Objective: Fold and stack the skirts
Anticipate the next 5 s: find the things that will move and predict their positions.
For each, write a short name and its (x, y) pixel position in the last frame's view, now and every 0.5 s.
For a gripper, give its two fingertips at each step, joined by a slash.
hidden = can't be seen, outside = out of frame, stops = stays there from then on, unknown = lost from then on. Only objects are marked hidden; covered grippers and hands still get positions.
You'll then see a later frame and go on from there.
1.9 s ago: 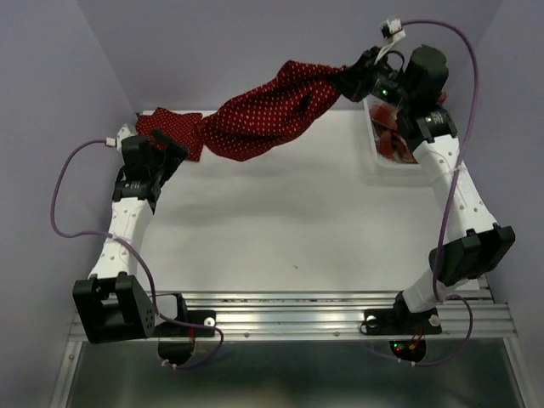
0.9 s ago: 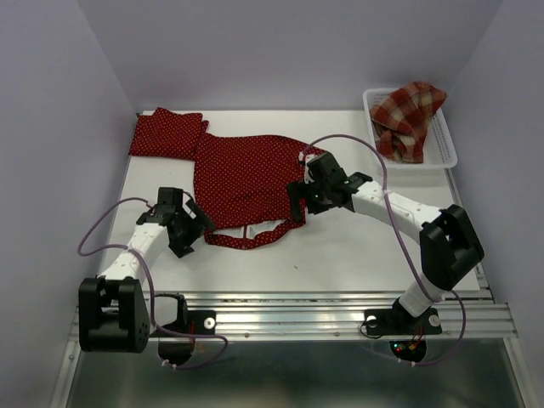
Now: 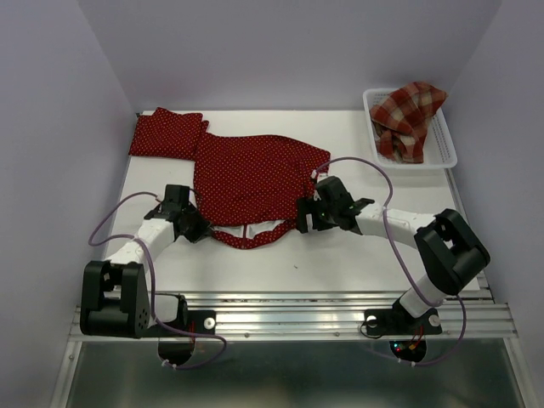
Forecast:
red polka-dot skirt: (254, 185) (254, 185) (261, 157) (260, 144) (274, 109) (288, 111) (283, 155) (280, 165) (280, 165) (284, 167) (287, 177)
robot's left gripper: (211, 232)/(211, 232) (211, 232)/(211, 232) (198, 172)/(198, 172) (168, 82)/(168, 82) (201, 52)/(201, 52) (215, 86)/(215, 86) (186, 188)/(208, 172) (206, 181)/(228, 167) (221, 195)/(242, 182) (219, 193)/(240, 182) (225, 166)/(246, 158)
robot's right gripper: (298, 226)/(320, 221) (299, 216)/(306, 215) (322, 163)/(322, 163) (349, 94)/(349, 94) (347, 67)/(347, 67) (362, 103)/(363, 102) (320, 214)/(344, 200) (307, 198)/(332, 188) (299, 219)/(322, 210) (289, 237)/(309, 224) (252, 258)/(268, 240)

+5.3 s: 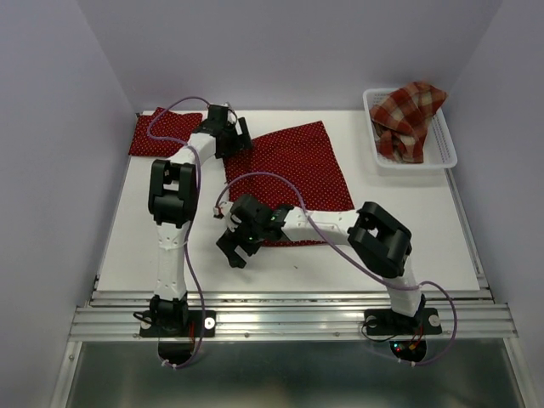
robot's left gripper: (231, 154)/(252, 147) (218, 147)/(243, 137) (240, 234)/(264, 227) (236, 238)/(261, 230) (236, 236)/(260, 228) (238, 232)/(262, 224) (228, 238)/(253, 230) (217, 234)/(242, 223) (235, 232)/(241, 229) (239, 234)/(239, 234) (238, 240)/(238, 240)
robot's right gripper: (232, 264)/(246, 243) (307, 223)/(336, 220) (344, 240)/(374, 242) (346, 238)/(356, 238) (363, 225)/(363, 225) (370, 207)/(378, 203) (362, 206)/(393, 195) (347, 216)/(377, 222) (355, 234)/(374, 243) (359, 243)/(359, 244) (370, 218)/(370, 218)

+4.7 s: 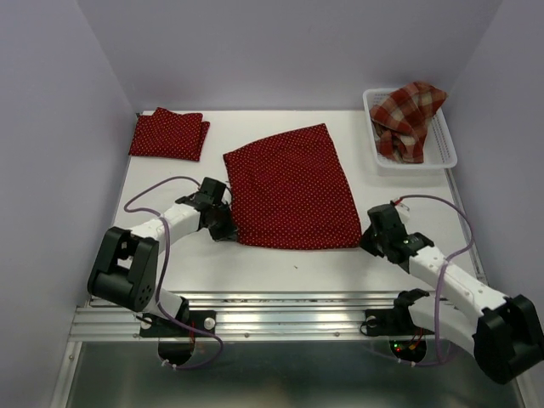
red polka-dot skirt: (292, 192) (293, 189) (294, 178) (291, 175) (290, 174) (289, 174) (289, 173) (289, 173) (291, 171) (289, 172) (277, 173)
robot's left gripper: (237, 238)/(237, 238) (242, 219)/(242, 219) (232, 184)/(232, 184) (229, 177)/(229, 177) (223, 171)/(229, 165) (212, 162)/(231, 146) (219, 186)/(241, 176) (224, 189)/(246, 181) (237, 183)/(237, 183) (232, 184)/(232, 184) (220, 176)/(220, 176)
robot's right gripper: (362, 241)/(362, 241) (372, 201)/(372, 201) (365, 150)/(365, 150) (343, 129)/(343, 129) (335, 135)/(335, 135) (320, 135)/(344, 138) (317, 154)/(341, 155) (321, 154)/(345, 154) (323, 155)/(348, 155) (318, 164)/(343, 161) (311, 170)/(335, 169)

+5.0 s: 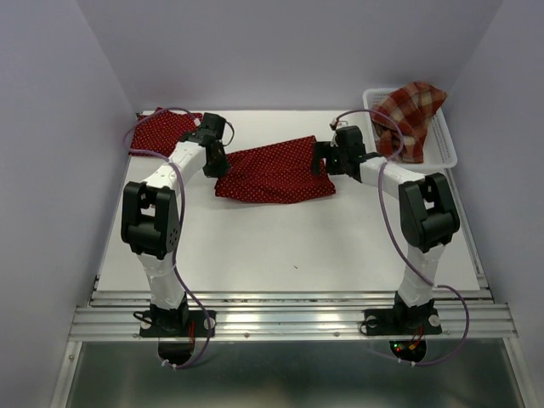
red polka-dot skirt: (277, 173) (277, 173) (278, 173) (280, 175) (282, 176) (284, 177) (285, 178) stops
robot's left gripper: (221, 176)/(221, 176) (218, 166)/(218, 166) (243, 151)/(243, 151) (272, 159)/(272, 159) (292, 164)/(292, 164) (299, 174)/(300, 174) (295, 162)/(319, 159) (217, 142)/(243, 131) (191, 165)/(216, 151) stops
robot's right gripper: (311, 169)/(335, 168) (314, 176)/(322, 176) (307, 181)/(311, 181) (307, 183)/(311, 183) (307, 185)/(311, 185) (307, 185)/(312, 185) (319, 169)/(341, 170) (282, 171)/(305, 166) (281, 186)/(304, 183) (289, 194)/(313, 192) (279, 212)/(301, 205)

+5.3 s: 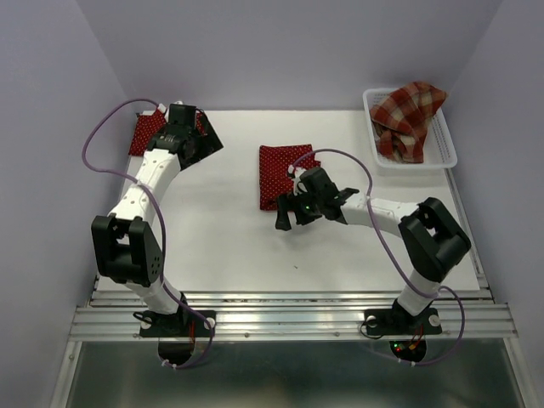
red polka-dot skirt: (289, 178) (288, 175) (280, 160) (270, 152) (264, 152) (262, 152) (261, 151) (261, 150) (241, 149) (215, 141) (199, 134)
robot's left gripper: (193, 161)/(218, 148) (193, 157)/(217, 146) (202, 139)/(227, 132) (221, 137)/(243, 135) (228, 149)/(249, 148) (227, 145)/(248, 147) (231, 142)/(251, 143) (242, 145)/(242, 145) (222, 143)/(222, 143) (198, 122)/(198, 122) (189, 106)/(189, 106)
robot's right gripper: (275, 227)/(296, 218) (292, 206)/(311, 202) (300, 175)/(316, 173) (291, 157)/(304, 155) (283, 159)/(296, 157) (284, 162)/(297, 159) (284, 163)/(297, 160) (285, 167)/(298, 163) (304, 177)/(323, 172) (321, 174)/(345, 168) (324, 169)/(349, 163)

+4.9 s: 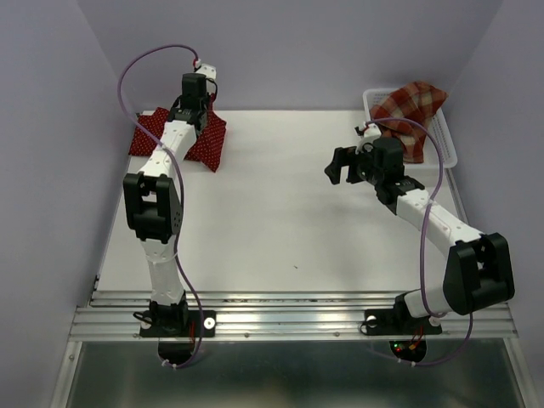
red polka-dot skirt: (201, 136) (192, 124) (185, 129) (177, 133) stops
red and tan plaid skirt: (405, 121) (405, 121) (405, 121) (405, 121) (405, 121) (405, 121) (405, 121) (399, 110) (383, 85) (292, 104) (281, 172)
robot's left gripper: (190, 110)/(190, 110) (182, 95)/(182, 95) (166, 95)/(166, 95) (156, 113)/(156, 113) (132, 110)/(158, 109) (125, 97)/(152, 89) (140, 125)/(167, 113) (139, 138)/(166, 124) (145, 138)/(171, 125) (145, 150)/(168, 133) (168, 177)/(188, 160)
robot's right gripper: (324, 169)/(348, 164) (324, 169)/(349, 163) (324, 171)/(348, 165) (324, 169)/(348, 163) (326, 170)/(351, 166) (353, 132)/(382, 137) (391, 133)/(419, 134) (410, 138)/(411, 138) (427, 32)/(427, 32) (337, 50)/(337, 50) (338, 172)/(362, 169)

